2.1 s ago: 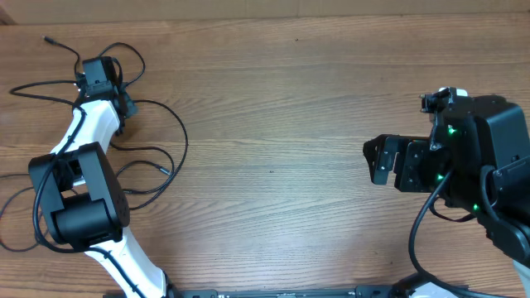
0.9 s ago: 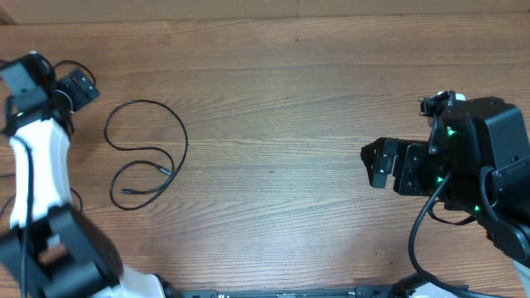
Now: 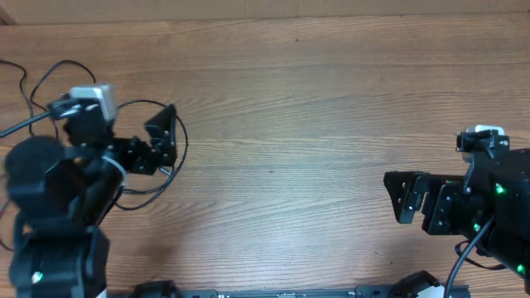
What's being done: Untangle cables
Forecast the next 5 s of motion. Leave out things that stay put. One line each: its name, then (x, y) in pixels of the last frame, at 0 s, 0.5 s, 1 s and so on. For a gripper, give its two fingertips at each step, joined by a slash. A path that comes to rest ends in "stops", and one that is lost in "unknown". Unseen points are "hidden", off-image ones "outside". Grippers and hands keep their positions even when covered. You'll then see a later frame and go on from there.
robot's left gripper: (122, 109)/(175, 111) (116, 159)/(171, 161) (123, 195)/(175, 192) stops
robot's right gripper: (389, 178)/(444, 181) (391, 167)/(446, 170) (393, 163)/(450, 167) (394, 163)/(450, 167) (387, 150)/(442, 154) (370, 124)/(418, 126) (344, 147)/(385, 149) (392, 153)/(431, 161) (418, 157)/(454, 168) (411, 158)/(446, 169) (407, 159)/(441, 169)

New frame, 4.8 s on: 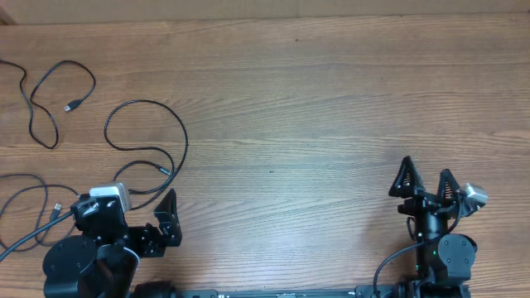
robot's left gripper: (124, 198)/(175, 194) (124, 198)/(175, 194) (124, 198)/(175, 194) (124, 198)/(175, 194) (124, 198)/(175, 194) (124, 198)/(175, 194) (124, 198)/(175, 194) (124, 198)/(175, 194) (124, 198)/(175, 194) (122, 207)/(175, 205) (121, 218)/(175, 219)
robot's right gripper: (408, 159)/(443, 170) (407, 159)/(441, 169) (408, 159)/(443, 169) (396, 163)/(440, 166) stops

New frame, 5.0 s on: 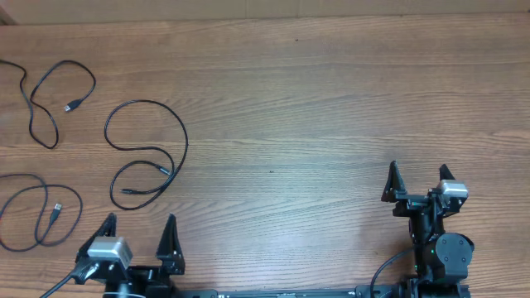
robot's left gripper: (121, 218)/(175, 219) (137, 197)/(188, 204) (142, 166)/(189, 172) (147, 173)/(191, 175) stops

